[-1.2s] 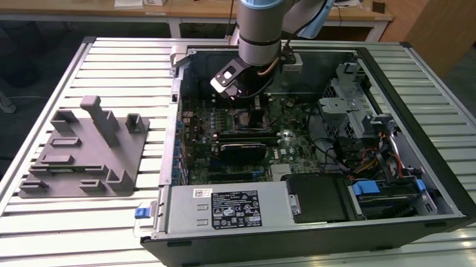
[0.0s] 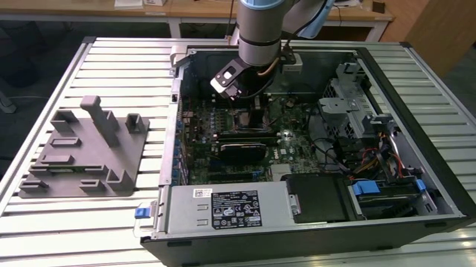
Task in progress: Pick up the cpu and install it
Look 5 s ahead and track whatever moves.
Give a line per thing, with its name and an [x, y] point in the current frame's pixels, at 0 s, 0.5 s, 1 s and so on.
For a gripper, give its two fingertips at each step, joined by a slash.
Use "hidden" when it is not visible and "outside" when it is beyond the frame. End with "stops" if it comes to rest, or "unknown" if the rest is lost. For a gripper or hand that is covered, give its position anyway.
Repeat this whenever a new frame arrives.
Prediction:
gripper: [252, 127]/[251, 113] [252, 128]/[251, 111] [252, 127]/[251, 110] [253, 125]/[251, 109] [253, 124]/[251, 108] [253, 124]/[251, 108] [252, 122]/[251, 111] [252, 120]/[252, 115] stops

